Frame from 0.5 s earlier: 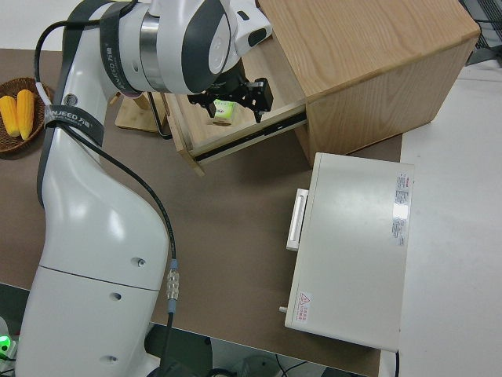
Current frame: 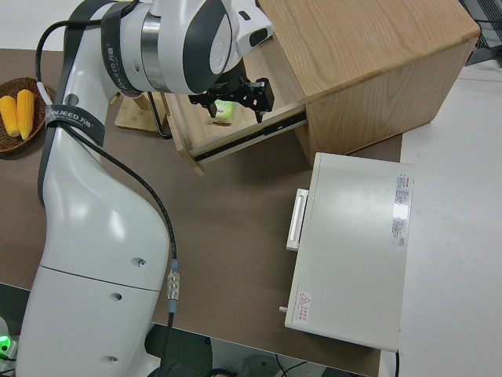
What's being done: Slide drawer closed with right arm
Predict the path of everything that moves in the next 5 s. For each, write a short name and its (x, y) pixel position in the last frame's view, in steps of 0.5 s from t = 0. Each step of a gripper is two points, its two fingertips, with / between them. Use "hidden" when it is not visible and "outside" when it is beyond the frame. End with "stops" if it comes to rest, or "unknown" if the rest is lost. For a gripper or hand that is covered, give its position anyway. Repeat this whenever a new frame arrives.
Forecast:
small green carton: (224, 107) (224, 107) (224, 107) (224, 107) (224, 107) (224, 107) (224, 107) (224, 107) (224, 107) (226, 106) (233, 103)
black robot gripper: (213, 116)/(260, 122) (210, 118)/(256, 121) (207, 119)/(252, 121) (216, 122)/(240, 123) (212, 124)/(216, 124) (177, 123)/(180, 123) (141, 123)/(145, 121) (122, 124)/(126, 121) (123, 129)/(128, 125) (136, 132)/(141, 129) (148, 127)/(154, 124)

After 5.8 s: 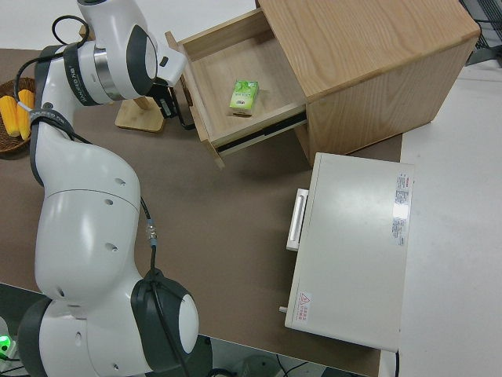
wooden drawer with black handle: (244, 81) (260, 74) (277, 66) (297, 58) (312, 51) (316, 50) (320, 48) stops
small green carton: (244, 97) (264, 89) (275, 84) hidden hidden hidden hidden hidden hidden hidden hidden
black robot gripper: (167, 118)/(174, 115) (190, 114)/(197, 111) (214, 112)/(221, 108) (240, 112)/(248, 108) (261, 112)/(269, 108) (265, 112)/(273, 108) (266, 112)/(274, 109) (246, 118)/(253, 116) (226, 123)/(231, 123) (211, 127)/(215, 127) (199, 127)/(210, 128)

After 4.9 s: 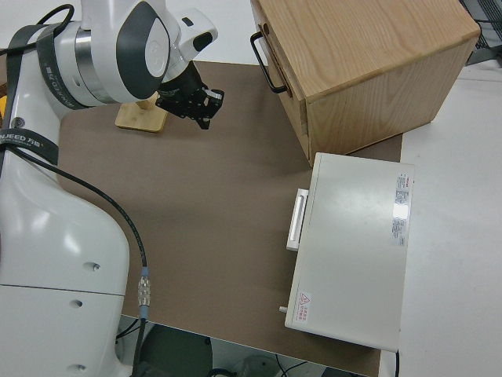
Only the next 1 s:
black robot gripper: (203, 128)/(207, 129) (189, 123)/(217, 125) (180, 119)/(223, 123)

